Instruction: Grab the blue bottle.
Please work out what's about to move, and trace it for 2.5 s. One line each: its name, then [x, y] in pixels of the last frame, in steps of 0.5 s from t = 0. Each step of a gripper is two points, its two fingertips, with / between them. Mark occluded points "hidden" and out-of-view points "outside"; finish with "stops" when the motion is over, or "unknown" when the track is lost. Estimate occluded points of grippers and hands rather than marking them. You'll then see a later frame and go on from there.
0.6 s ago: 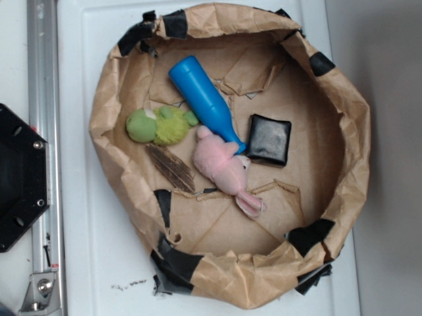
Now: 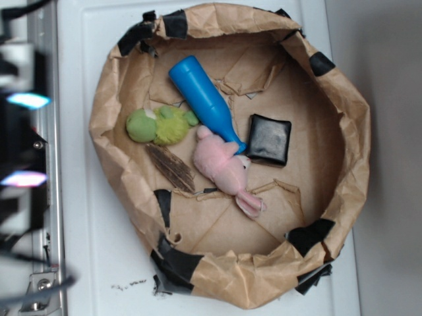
blue plastic bottle: [205, 101] [205, 101] [212, 97] [232, 91] [262, 106] hidden
robot gripper: outside [159, 110]/[199, 84] [191, 102]/[224, 83] [213, 95]/[241, 78] [245, 112]/[267, 88] [255, 165]/[283, 138]

